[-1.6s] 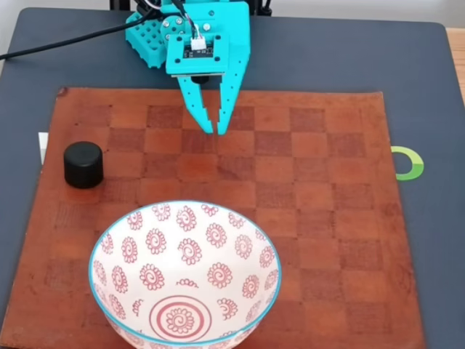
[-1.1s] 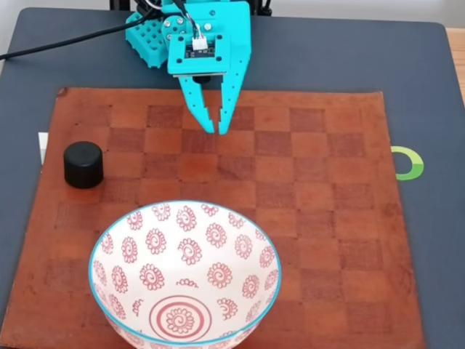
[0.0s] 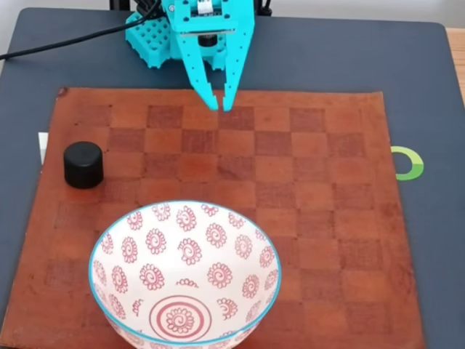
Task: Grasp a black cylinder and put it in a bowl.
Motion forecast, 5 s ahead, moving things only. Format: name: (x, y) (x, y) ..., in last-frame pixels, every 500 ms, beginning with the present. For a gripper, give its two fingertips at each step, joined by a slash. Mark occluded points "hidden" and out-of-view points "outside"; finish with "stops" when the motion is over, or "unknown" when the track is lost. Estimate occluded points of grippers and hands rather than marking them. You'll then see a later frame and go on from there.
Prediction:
black cylinder: (84, 165) (84, 165) (84, 165) (84, 165) (84, 165) (84, 165) (84, 165) hidden hidden hidden (135, 122)
turquoise robot gripper: (214, 108)/(227, 110) (183, 108)/(199, 109) (152, 108)/(171, 109) (104, 133)/(140, 132) (56, 157)/(108, 156) (36, 156)/(105, 156) (41, 166)/(110, 166) (54, 164)/(109, 166) (68, 163)/(108, 166) (89, 148)/(133, 145) (110, 133)/(159, 125)

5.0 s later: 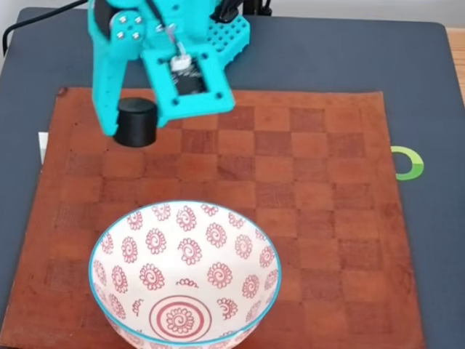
black cylinder: (135, 122) (165, 149) (195, 175) (197, 224) (193, 278) (190, 310) stops
turquoise robot gripper: (110, 133)/(159, 125) (139, 160)/(190, 152) (169, 188)/(221, 179) (170, 210)/(217, 201) (164, 232)/(206, 222) (169, 209)/(198, 204) (178, 128)/(192, 130) (174, 85)/(186, 87) outside (221, 66)/(234, 67) (228, 111)/(242, 112)

